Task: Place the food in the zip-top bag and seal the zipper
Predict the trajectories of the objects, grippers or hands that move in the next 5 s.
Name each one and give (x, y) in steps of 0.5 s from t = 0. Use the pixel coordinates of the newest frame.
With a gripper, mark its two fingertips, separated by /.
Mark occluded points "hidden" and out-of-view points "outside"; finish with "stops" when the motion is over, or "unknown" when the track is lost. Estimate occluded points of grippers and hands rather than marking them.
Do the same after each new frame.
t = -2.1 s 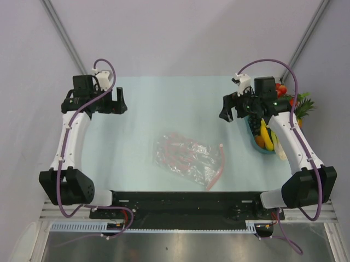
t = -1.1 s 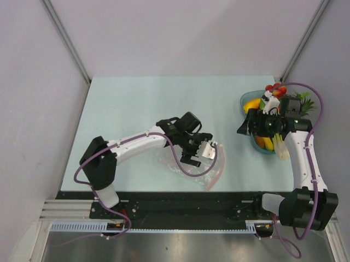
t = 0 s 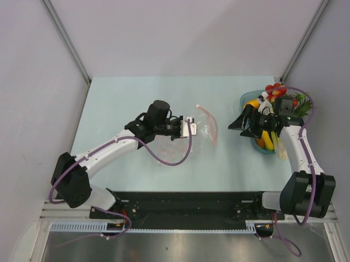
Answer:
clear zip-top bag with pink zipper: (185, 136) (185, 136) (187, 130) (185, 123) (183, 122) (171, 120) (168, 129) (170, 132) (171, 131) (168, 134) (167, 136)
robot's left gripper: (193, 131)/(193, 131) (194, 130)/(194, 130) (186, 112)/(192, 126) (180, 107)/(194, 112) (180, 111)/(191, 114) (174, 110)/(174, 110) (178, 117)/(178, 117) (182, 116)/(182, 116) (184, 118)/(184, 118) (184, 126)/(184, 126) (184, 126)/(184, 126)
robot's right gripper: (229, 127)/(240, 133) (215, 124)/(223, 128) (215, 119)/(215, 119) (203, 114)/(203, 114) (198, 115)/(198, 115) (202, 112)/(202, 112) (203, 123)/(204, 123) (220, 107)/(235, 107) (273, 100)/(289, 106) (280, 128)/(298, 132) (273, 158)/(293, 160)

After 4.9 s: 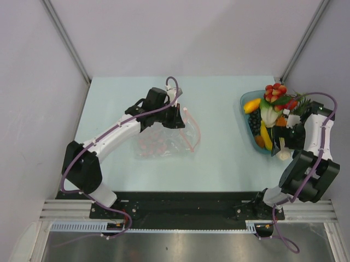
clear zip-top bag with pink zipper: (167, 136) (167, 136) (167, 136) (167, 136) (167, 136) (169, 136) (173, 133) (177, 129) (172, 130) stops
celery stalk: (276, 133) (276, 135) (277, 137) (277, 137) (271, 129) (242, 108) (213, 133) (215, 137) (217, 137) (215, 136) (209, 133)
robot's right gripper: (272, 154)/(292, 157) (278, 155)/(292, 157) (285, 155)/(292, 155) (287, 154)/(294, 152) (288, 153)/(295, 149) (272, 136)/(278, 129) (251, 147)/(253, 139) (252, 151)/(254, 143) (253, 149)/(255, 142) (250, 147)/(252, 140) (243, 144)/(245, 137)

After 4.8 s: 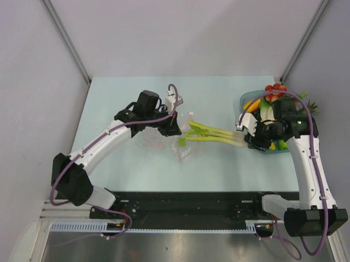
clear zip-top bag with pink zipper: (169, 135) (175, 128) (175, 129) (172, 130) (178, 127) (178, 125) (184, 114) (182, 117) (181, 125) (178, 126) (176, 127)
celery stalk: (214, 135) (200, 129) (196, 133) (196, 138) (191, 131) (182, 125) (177, 115) (175, 119) (178, 130) (175, 131) (174, 130)
robot's left gripper: (181, 133)/(181, 133) (192, 118)/(192, 118) (196, 116)/(196, 116) (189, 116)/(189, 116) (193, 118)/(193, 118) (197, 116)/(197, 116) (199, 112)/(199, 112) (198, 105)/(198, 105) (190, 112)/(190, 112) (191, 113)/(191, 113) (193, 115)/(193, 115)
robot's right gripper: (249, 146)/(250, 139) (235, 140)/(237, 134) (227, 142)/(229, 136) (233, 147)/(234, 140) (227, 138)/(228, 132) (212, 133)/(215, 128) (201, 126)/(206, 124) (194, 131)/(201, 127) (202, 119)/(213, 106) (275, 102)/(293, 102) (296, 105)/(315, 112)

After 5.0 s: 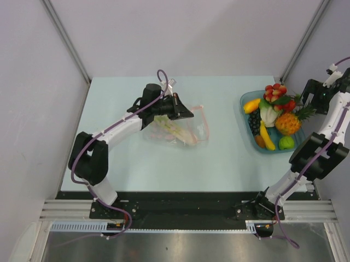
clear zip-top bag with pink zipper: (176, 127) (177, 126) (177, 124) (177, 123) (176, 123) (176, 124) (180, 123) (198, 123) (197, 116) (193, 109) (187, 104)
celery stalk: (174, 130) (176, 130) (176, 128) (175, 128) (175, 127) (174, 129) (177, 128) (194, 129) (194, 123) (190, 116) (183, 111)
toy pineapple: (293, 121) (293, 121) (291, 123) (290, 124) (289, 124) (290, 121) (279, 104) (234, 94) (218, 93) (219, 95) (212, 95)
robot's left gripper: (193, 115)/(193, 115) (195, 116)/(195, 116) (196, 111)/(196, 111) (195, 111)/(195, 111) (194, 111)/(194, 111) (193, 112)/(193, 112) (195, 111)/(195, 111) (205, 102)/(205, 102) (203, 93)/(203, 93) (205, 84)/(205, 84) (209, 80)/(209, 80)
robot's right gripper: (297, 104)/(316, 111) (300, 99)/(317, 109) (299, 112)/(315, 121) (301, 109)/(317, 121) (298, 116)/(312, 127) (305, 116)/(305, 116) (301, 92)/(301, 92) (243, 73)/(243, 73) (227, 75)/(227, 75) (232, 77)/(232, 77) (221, 79)/(221, 79)

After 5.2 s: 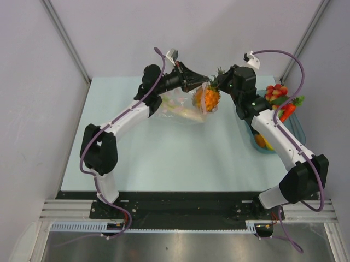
clear zip-top bag with pink zipper: (185, 103) (188, 104) (188, 111) (184, 119) (190, 108) (194, 113) (190, 114) (189, 116) (194, 116) (195, 120) (195, 127)
celery stalk: (180, 110) (184, 112) (183, 120) (177, 125) (189, 109) (195, 117) (190, 115) (189, 118) (195, 120) (196, 124) (198, 131)
toy pineapple: (209, 94) (206, 93) (201, 98) (194, 108) (194, 105) (198, 110) (195, 110) (195, 113) (197, 114) (196, 121) (191, 135)
robot's left gripper: (209, 78)/(209, 78) (208, 74)/(208, 74) (208, 81)/(208, 81) (207, 79)/(207, 79) (205, 76)/(205, 76) (205, 82)/(205, 82) (205, 86)/(205, 86) (206, 89)/(206, 89) (205, 91)/(205, 91) (203, 98)/(203, 98) (186, 102)/(186, 102)
robot's right gripper: (219, 77)/(219, 77) (225, 72)/(225, 72) (210, 84)/(210, 84) (199, 93)/(199, 93) (198, 91)/(209, 95) (223, 93)/(231, 96) (219, 112)/(226, 114) (220, 109)/(227, 111) (220, 109)/(226, 112) (223, 112)/(223, 112) (216, 105)/(216, 105)

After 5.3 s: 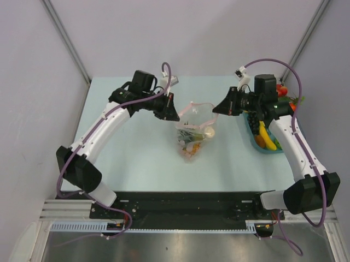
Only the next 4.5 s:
clear zip-top bag with pink zipper: (195, 130) (188, 129) (186, 127) (188, 127) stops
celery stalk: (199, 135) (193, 134) (191, 135) (192, 135) (192, 135) stops
brown kiwi: (260, 141) (260, 141) (260, 141) (260, 141) (260, 141) (260, 141) (260, 142) (260, 142) (260, 135) (223, 97)
robot's left gripper: (179, 119)/(179, 119) (172, 113)/(172, 113) (173, 109)/(173, 109) (176, 109)/(176, 109) (177, 110)/(177, 110) (177, 110)/(177, 110) (177, 110)/(177, 110) (177, 110)/(177, 110) (178, 110)/(178, 110) (181, 111)/(181, 111)
robot's right gripper: (214, 110)/(214, 110) (221, 105)/(232, 103) (260, 101)/(275, 101) (269, 106)/(281, 105) (261, 128)/(271, 128) (259, 135)/(269, 134) (257, 137)/(265, 136) (253, 141)/(262, 140) (257, 137)/(263, 136) (227, 95)/(233, 92)

